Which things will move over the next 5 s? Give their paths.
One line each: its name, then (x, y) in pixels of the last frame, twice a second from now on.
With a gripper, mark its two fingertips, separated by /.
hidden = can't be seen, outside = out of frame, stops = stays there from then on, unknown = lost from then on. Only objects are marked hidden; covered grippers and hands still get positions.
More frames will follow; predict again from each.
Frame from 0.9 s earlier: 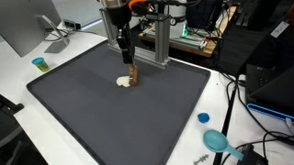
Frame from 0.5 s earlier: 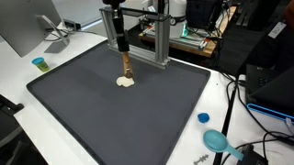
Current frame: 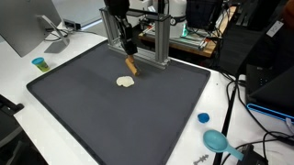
wooden roller with handle: (131, 61) (128, 62) (126, 65) (127, 69) (127, 72) (127, 75) (127, 77) (124, 66) (124, 41) (134, 24) (136, 28)
gripper: (125, 40)/(129, 45) (122, 38)/(127, 43) (120, 42)/(128, 46) (119, 49)/(128, 52) (122, 55)/(131, 57) (120, 59)/(129, 61) (117, 62)/(126, 63) (111, 43)/(121, 44) (113, 11)/(121, 11) outside (128, 4)/(135, 4)

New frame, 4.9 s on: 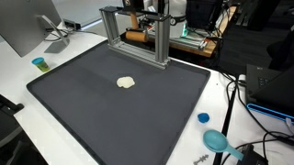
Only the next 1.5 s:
wooden roller with handle: (136, 28) (142, 28) (146, 27) (147, 28)
gripper: (127, 3)/(134, 3) (134, 5)/(141, 5) (139, 3)/(147, 2) outside

